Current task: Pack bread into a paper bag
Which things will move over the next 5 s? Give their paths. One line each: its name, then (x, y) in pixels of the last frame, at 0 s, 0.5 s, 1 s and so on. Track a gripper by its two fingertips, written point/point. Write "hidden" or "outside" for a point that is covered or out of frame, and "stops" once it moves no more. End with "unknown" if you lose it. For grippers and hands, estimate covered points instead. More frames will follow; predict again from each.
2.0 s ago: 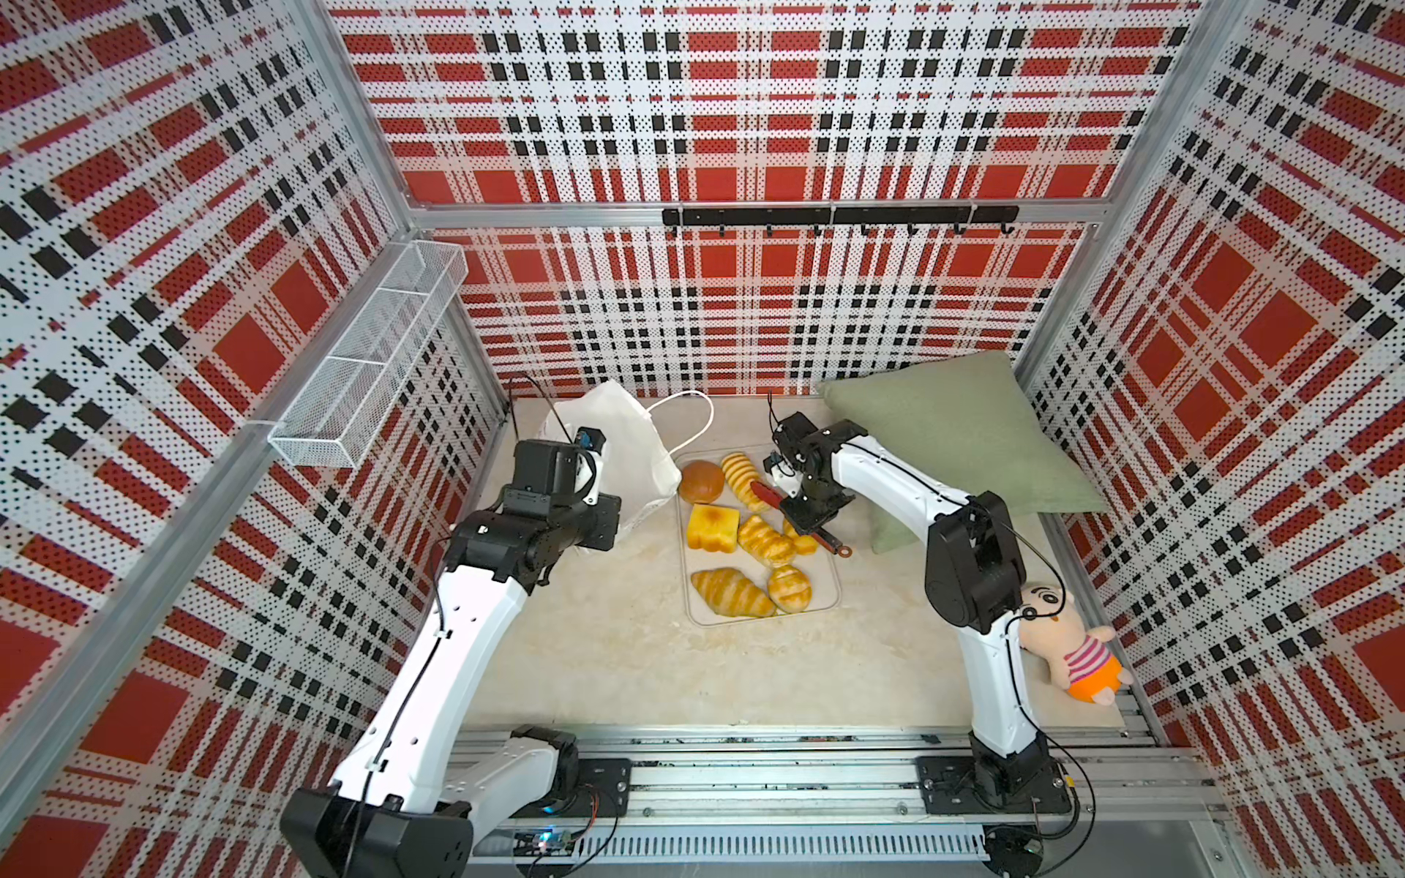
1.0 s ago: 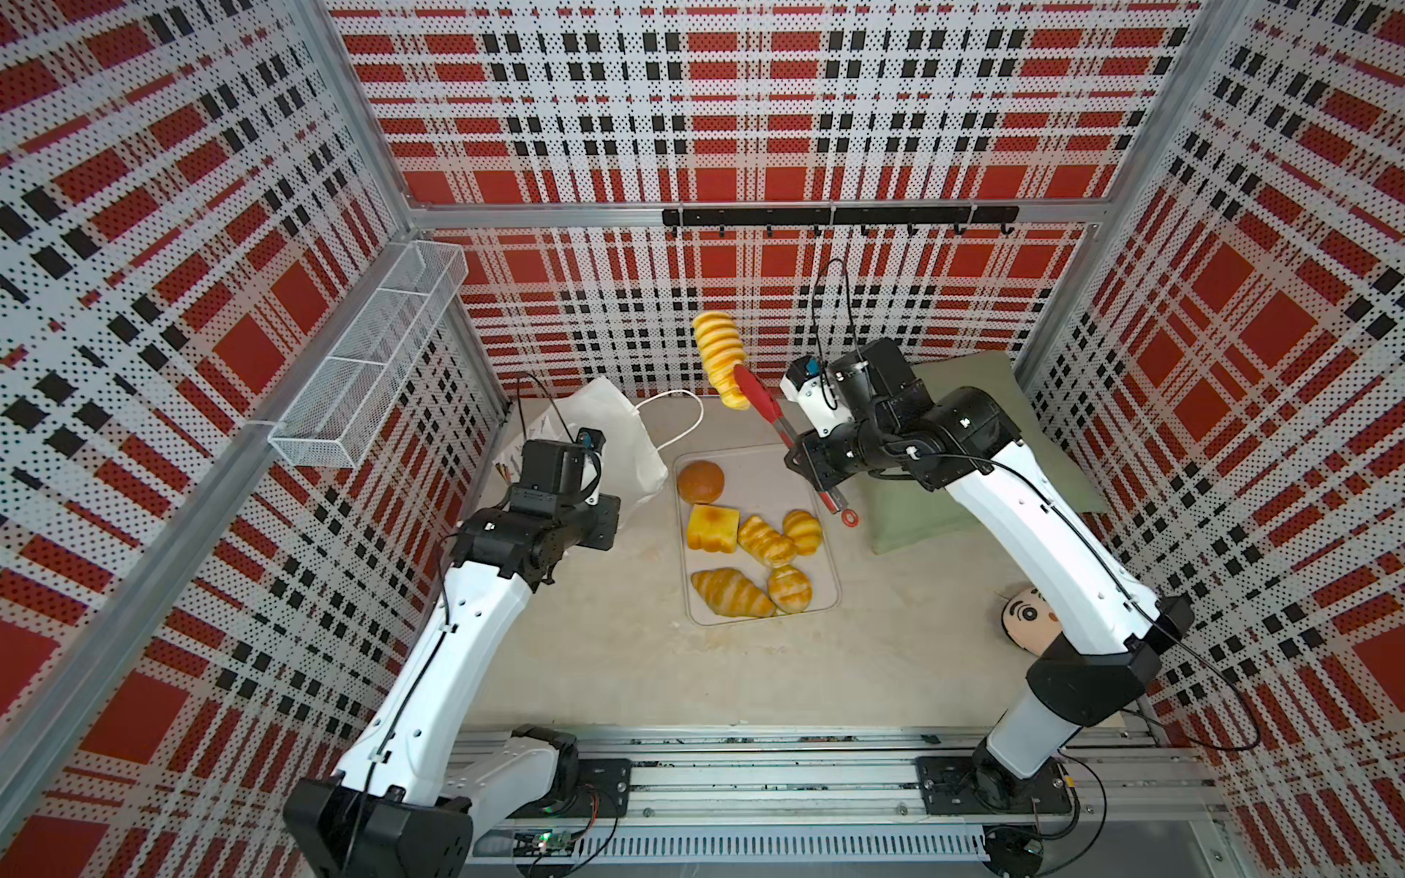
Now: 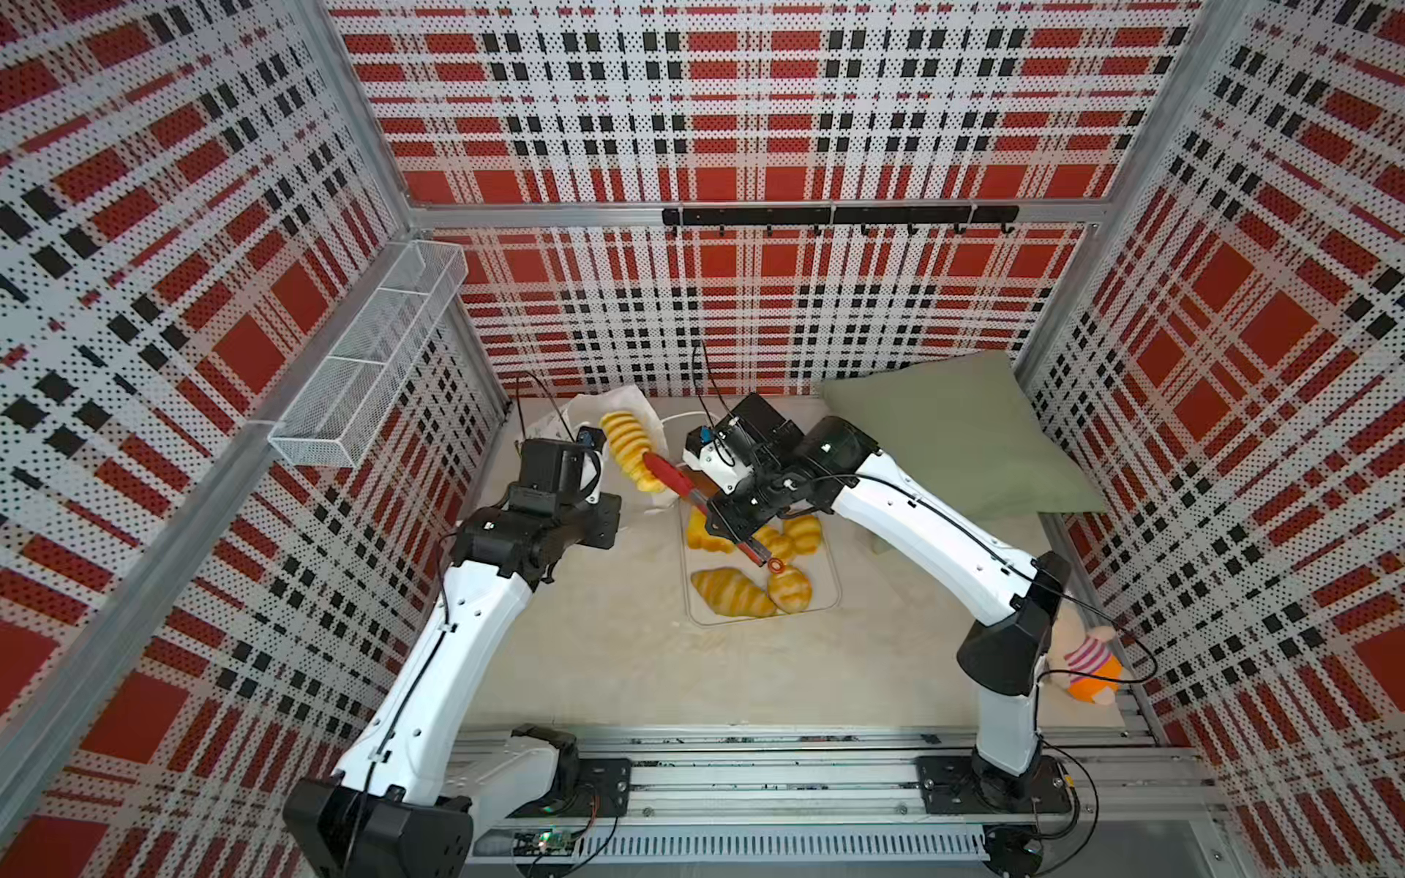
white paper bag: (610, 454) (624, 481) (624, 463) (610, 465) (594, 476) (597, 483) (606, 489) (604, 492) (585, 511) (572, 528) (577, 531)
red tongs: (711, 509) (695, 500) (709, 493) (746, 511) (787, 535) (819, 545) (850, 551) (841, 544) (836, 511) (827, 481) (804, 459)
long ridged bread: (632, 452) hidden (615, 479) hidden hidden hidden hidden hidden hidden hidden hidden
small yellow bun: (801, 531) (801, 531) (801, 531) (801, 531) (801, 531) (801, 531) (801, 531) (797, 522) (788, 474) (774, 428) (738, 397)
robot's left gripper: (602, 508)/(604, 509) (603, 508)/(606, 508) (599, 503)/(601, 504) (601, 499)/(603, 499) (602, 490)/(604, 490) (613, 502)/(615, 503) (613, 507)/(615, 508) (613, 508)/(615, 509) (614, 522)/(616, 522) (608, 516)/(633, 525) (571, 487)/(599, 493)
robot's right gripper: (709, 530)/(719, 523) (694, 524)/(711, 512) (703, 518)/(720, 506) (803, 508)/(825, 496) (792, 558)/(812, 544) (851, 565)/(873, 554) (846, 566)/(869, 555) (838, 560)/(862, 549) (836, 564)/(846, 560) (830, 489)/(842, 485) (798, 479)/(809, 474)

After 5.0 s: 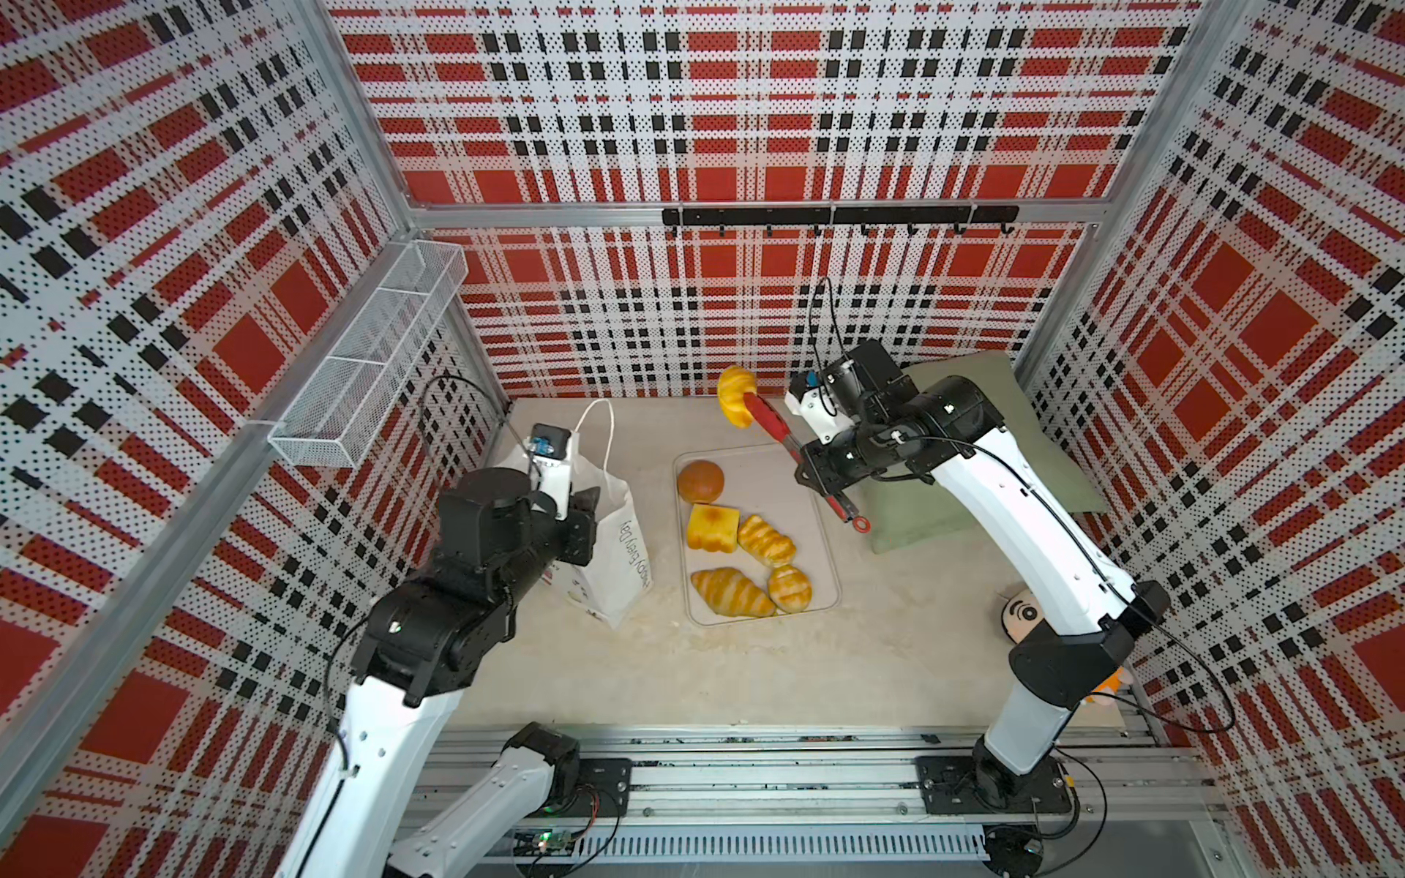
red tongs: (804, 459) (702, 514) (689, 518) (676, 522) (663, 527) (724, 529) (797, 548) (824, 554) (815, 558) (797, 540) (733, 494)
small yellow bun: (738, 397) (612, 461) hidden hidden hidden hidden hidden hidden hidden hidden hidden
twisted bread roll: (764, 540) (764, 540) (764, 540) (764, 540) (764, 540) (764, 540) (764, 540) (764, 539) (763, 534) (744, 506) (653, 447)
robot's left gripper: (571, 486)/(599, 493) (499, 448)/(542, 445) (482, 443)/(528, 435) (496, 444)/(558, 435) (488, 479)/(567, 464) (507, 487)/(587, 480) (535, 488)/(612, 490) (571, 495)/(642, 507) (568, 495)/(640, 507) (555, 493)/(630, 502) (515, 496)/(593, 489)
robot's right gripper: (798, 479)/(809, 474) (704, 533)/(714, 524) (666, 551)/(676, 542) (663, 557)/(676, 544) (660, 552)/(676, 536) (740, 530)/(761, 514) (794, 568)/(815, 549) (826, 574)/(848, 556) (817, 582)/(838, 564) (809, 546)/(821, 537) (748, 492)/(760, 480)

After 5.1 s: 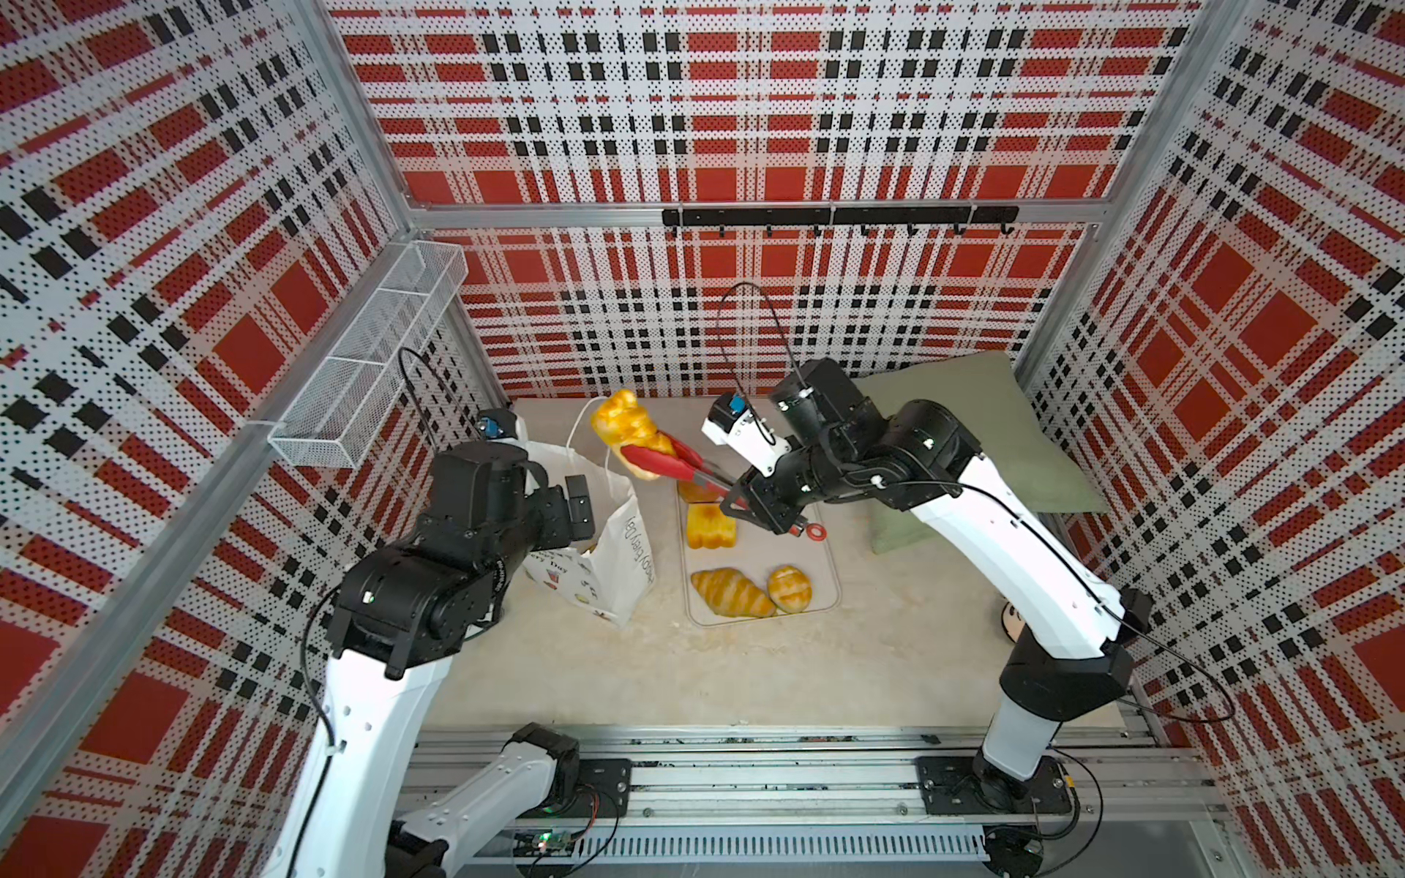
red tongs: (720, 485) (691, 506) (670, 517) (676, 514) (728, 522) (795, 547) (780, 532) (767, 534) (769, 539) (780, 523) (793, 520)
twisted bread roll: (634, 435) (599, 459) (577, 474) hidden hidden hidden hidden hidden hidden hidden hidden
square yellow toast: (709, 525) hidden hidden (709, 525) (709, 525) (709, 525) (709, 525) (709, 525) (711, 525) (724, 512) (741, 495)
robot's right gripper: (725, 508)/(736, 495) (686, 547)/(697, 533) (664, 547)/(677, 530) (653, 537)/(672, 514) (745, 535)/(768, 512) (793, 566)/(818, 547) (778, 553)/(801, 540) (763, 550)/(785, 538) (771, 555)/(780, 551) (778, 549)/(787, 545) (785, 517)/(795, 513)

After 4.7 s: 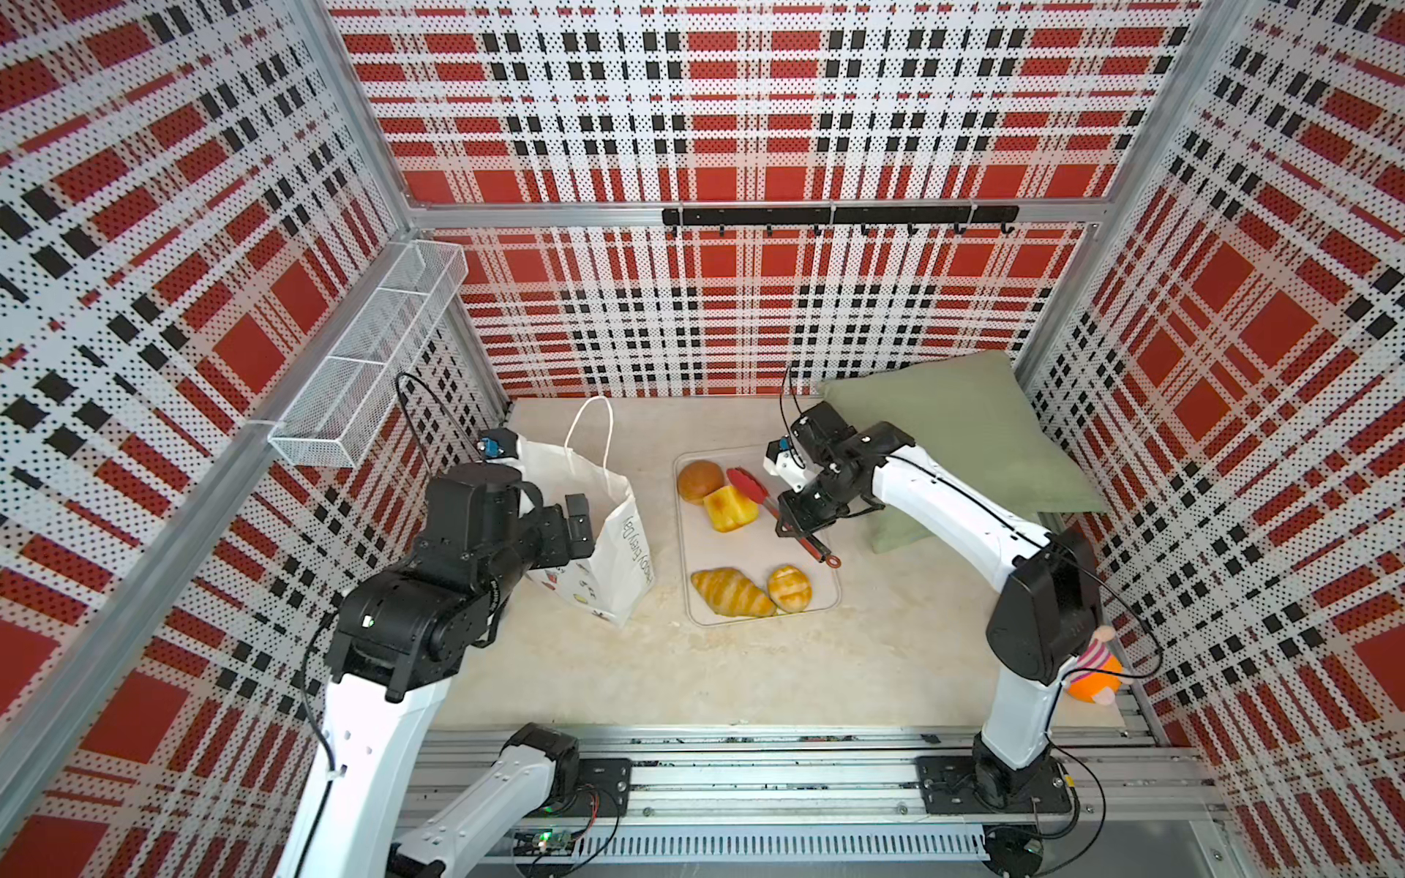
red tongs: (784, 516) (797, 522) (806, 529) (831, 555) (861, 588) (848, 605) (833, 602) (812, 538) (741, 486) (679, 522) (665, 522)
square yellow toast: (729, 507) (746, 489) (751, 487) (751, 487) (751, 487) (751, 487) (751, 487) (751, 487) (751, 487) hidden (751, 487)
round striped bun: (788, 588) (788, 588) (788, 588) (788, 588) (788, 588) (788, 588) (780, 582) (749, 503) (659, 430) (600, 484) (591, 490)
robot's left gripper: (509, 514)/(586, 505) (511, 512)/(587, 504) (510, 513)/(587, 504) (513, 511)/(589, 503) (524, 506)/(598, 499) (529, 505)/(603, 499) (527, 513)/(601, 507) (525, 511)/(599, 504) (507, 489)/(584, 478) stops
robot's right gripper: (779, 533)/(788, 529) (794, 540)/(804, 536) (802, 545)/(816, 541) (828, 565)/(846, 559) (857, 607)/(879, 600) (846, 627)/(869, 618) (830, 620)/(844, 615) (809, 544)/(821, 540) (731, 510)/(741, 503) (675, 542)/(685, 535) (652, 543)/(668, 532)

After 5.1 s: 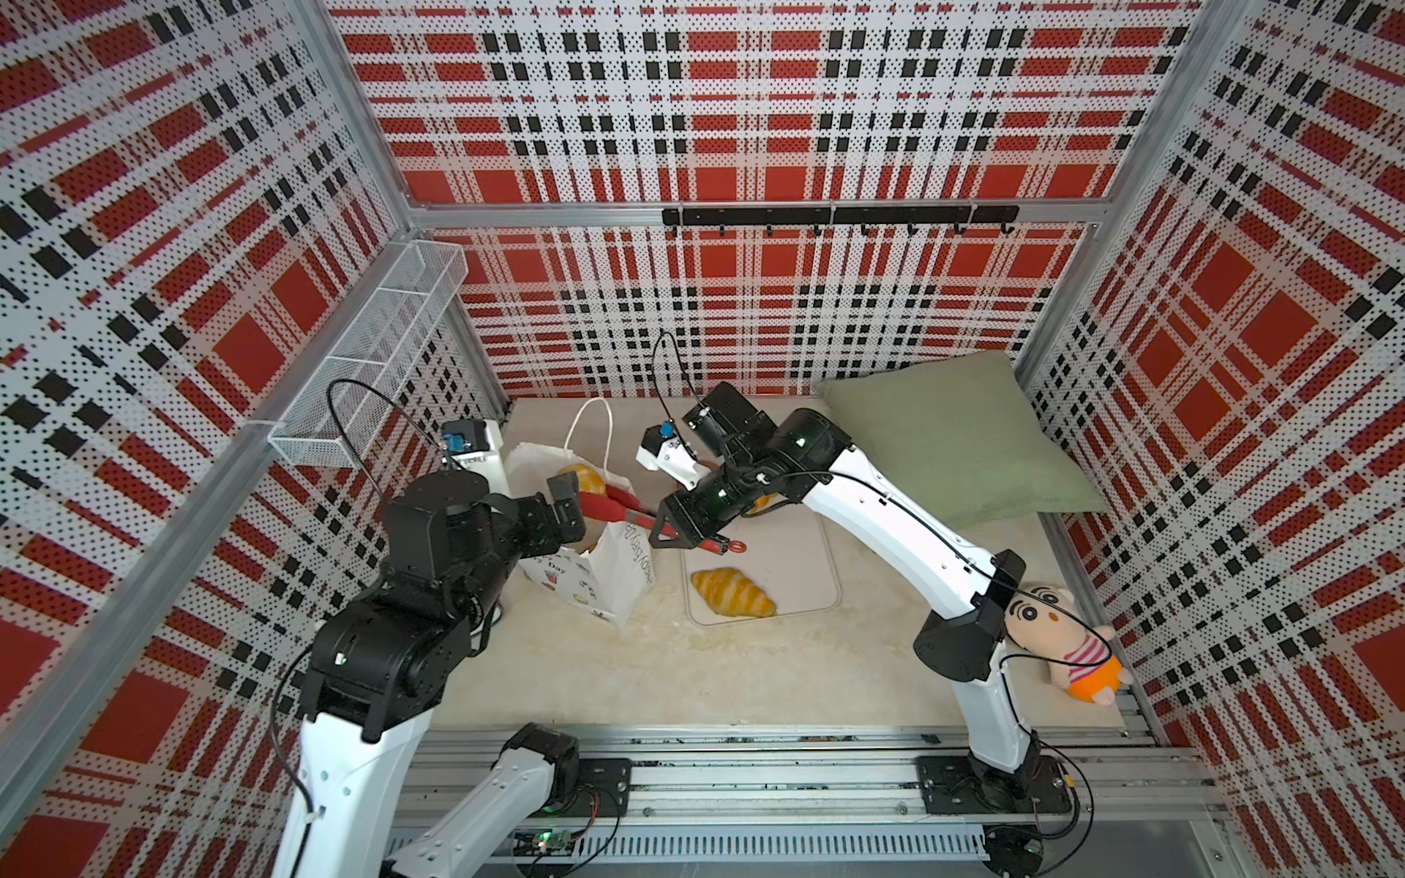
red tongs: (661, 522) (654, 507) (753, 490) (794, 490) (792, 477) (792, 492) (791, 507) (795, 508) (806, 487) (764, 463) (708, 492)
square yellow toast: (751, 487) (751, 487) (751, 487) (751, 487) (750, 487) (746, 488) (742, 489) (740, 476) (742, 443) (681, 406) (616, 444)
robot's left gripper: (497, 490)/(576, 477) (505, 490)/(583, 480) (559, 497)/(629, 501) (603, 498)/(667, 512) (625, 493)/(687, 512) (630, 491)/(692, 509) (624, 489)/(687, 507) (618, 487)/(682, 505) (590, 485)/(660, 497) (534, 492)/(611, 498) (489, 516)/(569, 501)
robot's right gripper: (652, 544)/(668, 534) (641, 533)/(662, 520) (758, 507)/(782, 496) (797, 508)/(821, 498) (786, 492)/(808, 485) (785, 511)/(807, 505) (789, 522)/(808, 518) (791, 534)/(799, 532) (802, 505)/(812, 503) (761, 486)/(770, 481) (691, 521)/(698, 515)

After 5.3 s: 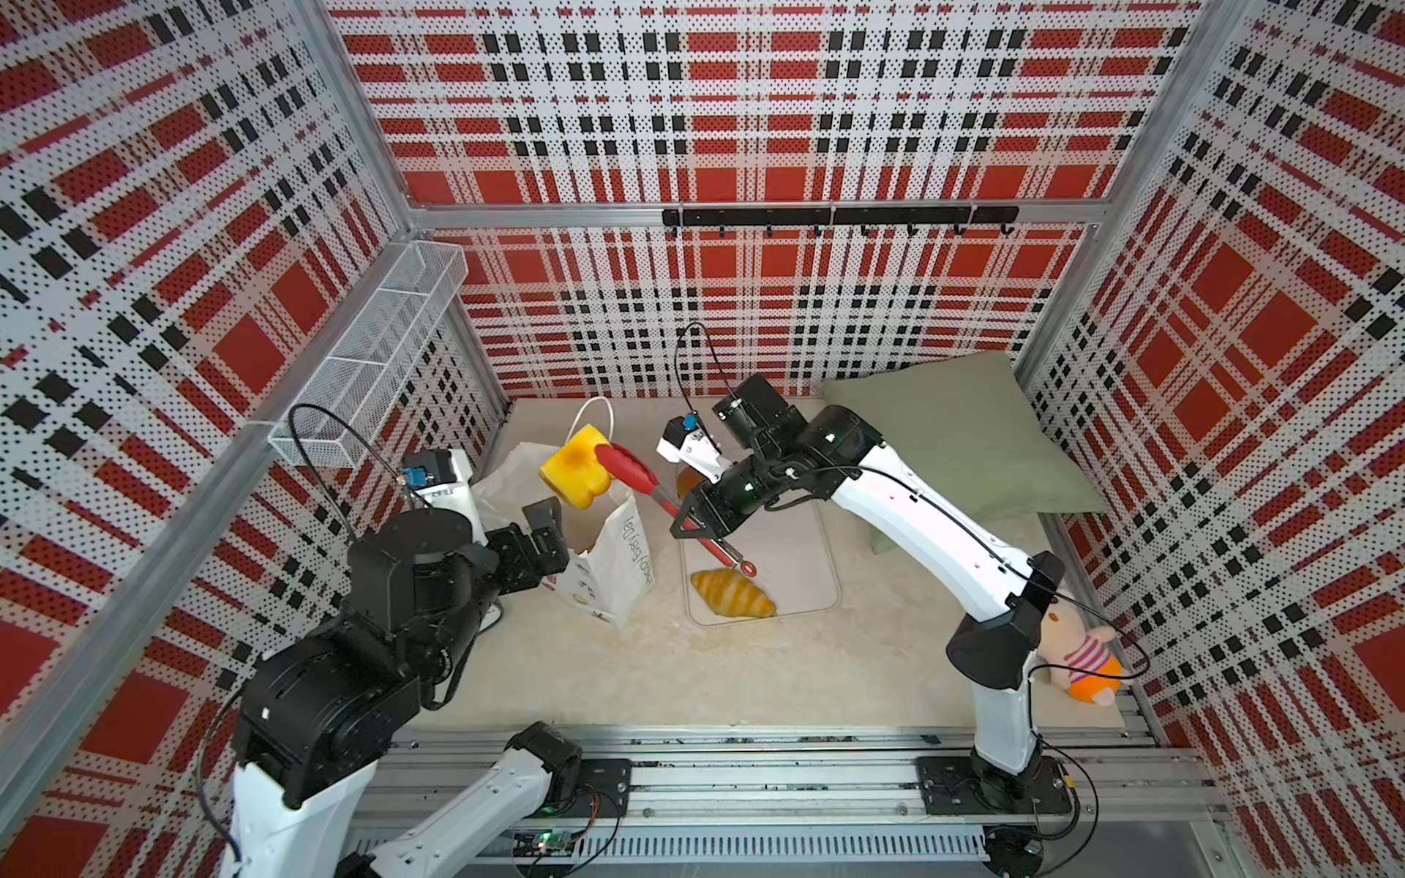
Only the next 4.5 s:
red tongs: (674, 509) (656, 514) (665, 503) (762, 501) (764, 488) (755, 492) (747, 491) (744, 496) (753, 500) (770, 479)
square yellow toast: (577, 468) (575, 511) hidden hidden hidden hidden hidden hidden hidden hidden
round brown bun: (700, 483) hidden (700, 483) (700, 483) (700, 483) (700, 483) (700, 483) (700, 483) (701, 470) (706, 437)
robot's left gripper: (480, 521)/(560, 502) (483, 524)/(563, 504) (484, 525)/(564, 506) (493, 519)/(573, 503) (505, 511)/(584, 497) (508, 509)/(587, 497) (507, 510)/(586, 497) (505, 511)/(584, 499) stops
robot's right gripper: (674, 533)/(682, 527) (656, 539)/(669, 530) (667, 524)/(682, 513) (765, 519)/(785, 508) (756, 507)/(778, 498) (754, 511)/(776, 502) (743, 502)/(765, 493) (745, 513)/(767, 504) (750, 521)/(758, 518) (768, 509)/(778, 506)

